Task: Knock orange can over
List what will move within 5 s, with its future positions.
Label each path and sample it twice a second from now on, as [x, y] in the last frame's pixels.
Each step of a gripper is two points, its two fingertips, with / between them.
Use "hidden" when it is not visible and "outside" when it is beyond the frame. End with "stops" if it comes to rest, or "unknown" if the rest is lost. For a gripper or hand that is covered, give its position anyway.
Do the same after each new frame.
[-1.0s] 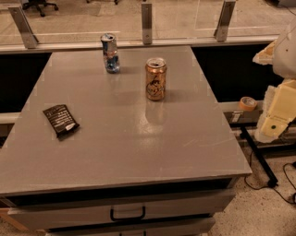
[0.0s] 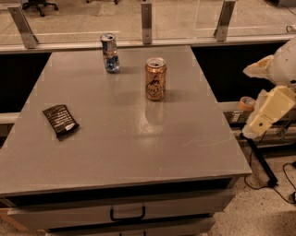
orange can: [156, 79] [156, 79] [156, 79] [156, 79] [156, 79] [156, 79] [155, 79] [154, 80] [149, 80] [145, 75] [148, 72]
robot gripper: [247, 134]/[245, 71] [224, 130]/[227, 81] [206, 124]/[215, 79] [194, 119]/[206, 76] [180, 115]/[194, 74] [167, 110]/[182, 71] [157, 102]/[170, 70] [148, 92]/[158, 69] [141, 87]/[148, 68] [139, 84]/[143, 65] [145, 84]/[145, 63]

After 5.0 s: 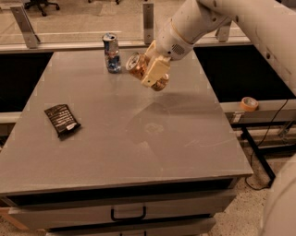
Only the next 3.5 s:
orange can: [148, 72] [150, 77] [154, 85] [152, 91] [150, 98] [148, 101] [148, 98] [147, 97]
robot gripper: [145, 84]/[145, 63] [149, 90]/[149, 69] [154, 97]/[153, 77] [154, 103]/[153, 76] [155, 109]/[152, 75] [156, 113]/[153, 73] [155, 112]/[155, 71] [161, 95]/[171, 49]

